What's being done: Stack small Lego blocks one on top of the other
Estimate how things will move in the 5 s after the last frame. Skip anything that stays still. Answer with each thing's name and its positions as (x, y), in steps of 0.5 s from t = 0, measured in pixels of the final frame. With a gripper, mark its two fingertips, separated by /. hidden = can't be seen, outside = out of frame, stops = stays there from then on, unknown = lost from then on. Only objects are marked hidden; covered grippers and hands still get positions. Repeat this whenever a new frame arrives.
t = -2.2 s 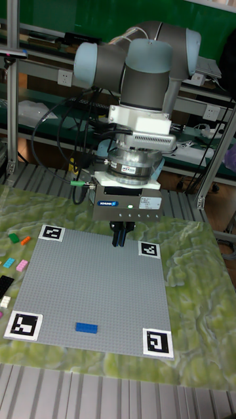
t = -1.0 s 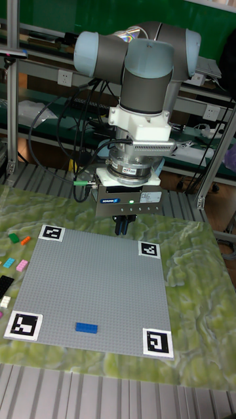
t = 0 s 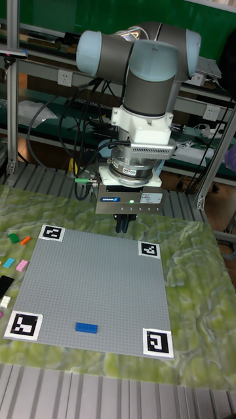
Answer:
robot gripper: (118, 232)/(125, 232) (117, 232)/(124, 232) (116, 231)/(122, 232) (114, 231)/(121, 231) (114, 231)/(121, 231) (113, 231)/(120, 231) (112, 231)/(119, 231) (112, 231)/(118, 232) stops

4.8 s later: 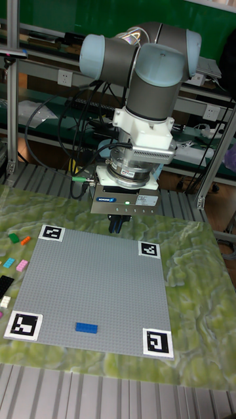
robot gripper: (111, 232)/(118, 233) (112, 234)/(119, 234) (113, 235)/(120, 235) (113, 235)/(120, 236) (113, 236)/(120, 236) (113, 236)/(119, 236) (109, 232)/(116, 232) (105, 228)/(111, 228) (101, 223)/(107, 223) (88, 226)/(94, 226) (72, 231)/(78, 230)

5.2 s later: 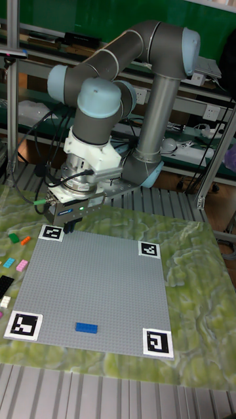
robot gripper: (66, 233)/(72, 232) (64, 232)/(69, 230) (62, 235)/(70, 232) (48, 242)/(57, 238) (35, 250)/(45, 243) (24, 258)/(36, 249) (17, 264)/(31, 252) (15, 267)/(31, 253) (14, 271)/(30, 254) (13, 272)/(30, 256) (15, 272)/(29, 258)

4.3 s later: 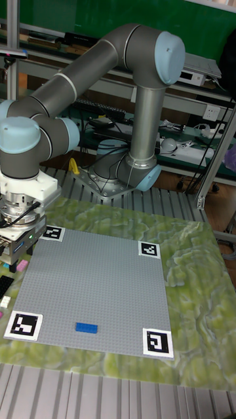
pink Lego brick: (22, 265) (22, 265) (22, 265) (22, 265) (22, 265) (22, 266) (22, 264) (20, 260) (23, 258) (31, 257) (39, 256)
robot gripper: (13, 272)/(30, 255) (14, 272)/(29, 257) (15, 272)/(28, 259) (16, 272)/(28, 260) (17, 272)/(27, 261) (17, 271)/(27, 261) (16, 270)/(27, 260) (14, 265)/(26, 257) (16, 263)/(29, 256) (24, 260)/(38, 257) (31, 258)/(47, 257)

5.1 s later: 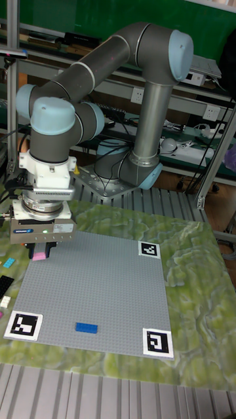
pink Lego brick: (39, 256) (38, 259) (36, 262) (45, 268) (71, 280) (85, 292) (80, 302) (74, 313) (80, 318) (86, 323) (88, 325)
robot gripper: (31, 258)/(47, 257) (29, 261)/(46, 261) (27, 263)/(44, 264) (37, 269)/(54, 271) (63, 280)/(80, 284) (76, 291)/(94, 295) (70, 303)/(89, 306) (65, 314)/(84, 317) (71, 319)/(90, 322) (77, 323)/(95, 327) (79, 325)/(97, 329)

